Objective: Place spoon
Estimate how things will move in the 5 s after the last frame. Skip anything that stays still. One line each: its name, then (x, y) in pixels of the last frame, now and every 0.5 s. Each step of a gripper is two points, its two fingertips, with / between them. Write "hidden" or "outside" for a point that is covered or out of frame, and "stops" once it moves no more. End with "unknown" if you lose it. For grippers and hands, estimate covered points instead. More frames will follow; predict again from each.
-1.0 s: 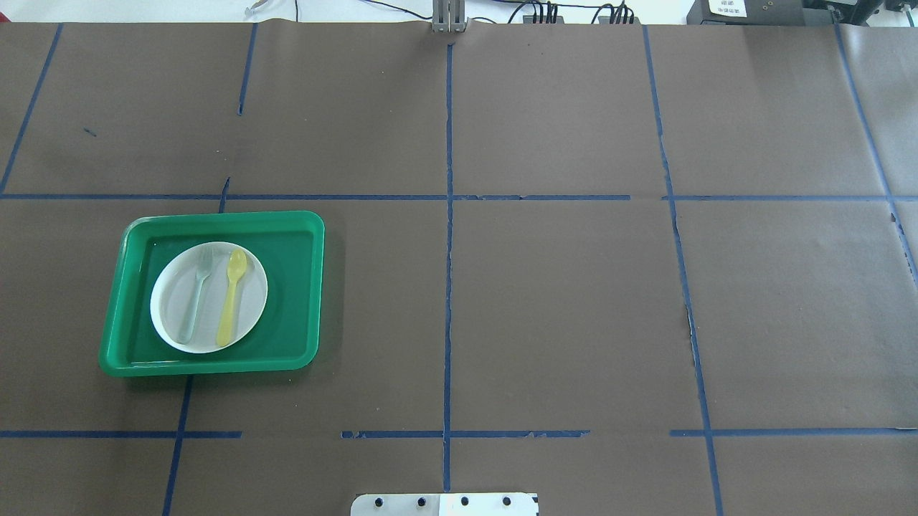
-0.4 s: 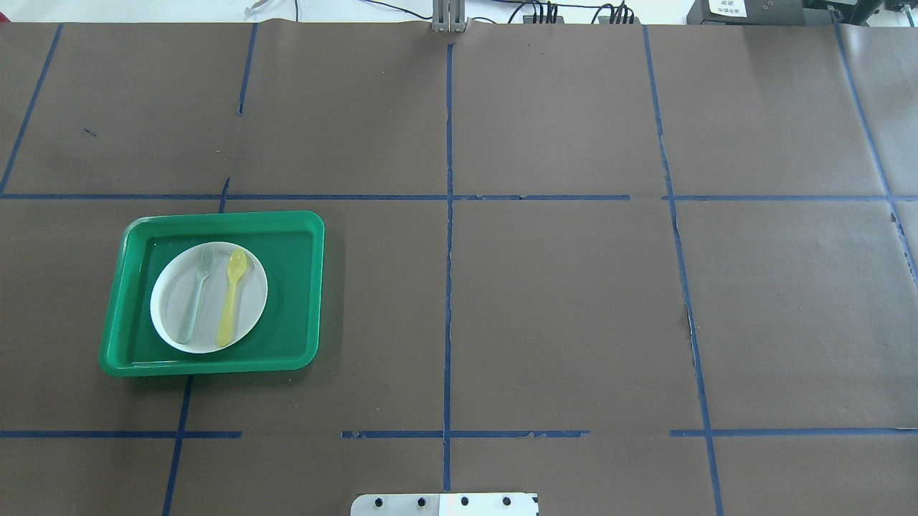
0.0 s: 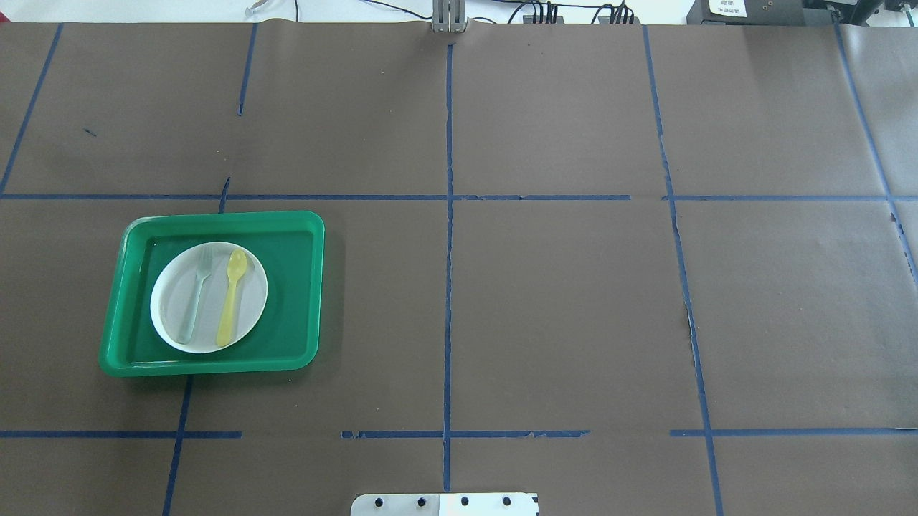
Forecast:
yellow plastic spoon: (231, 295) (231, 295) (231, 295) (231, 295) (231, 295) (231, 295) (231, 295) (226, 296) (225, 294) (265, 287) (287, 290)
robot's left gripper: outside outside (87, 224)/(142, 231) (191, 255)/(239, 259) (217, 277)/(244, 279) (219, 287)/(245, 288) (221, 290)/(244, 292) (229, 297)/(237, 297) (226, 291)/(234, 291) (270, 280)/(279, 279) (285, 291)/(294, 290)

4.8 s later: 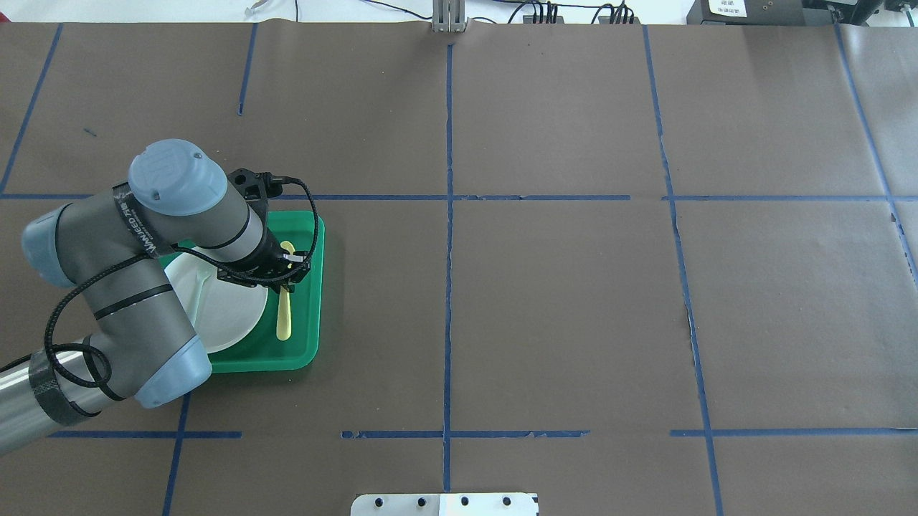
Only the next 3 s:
robot's left gripper: (284, 288)/(293, 288) (275, 292)/(302, 290) (218, 249)/(275, 245) outside/(57, 172) outside outside outside

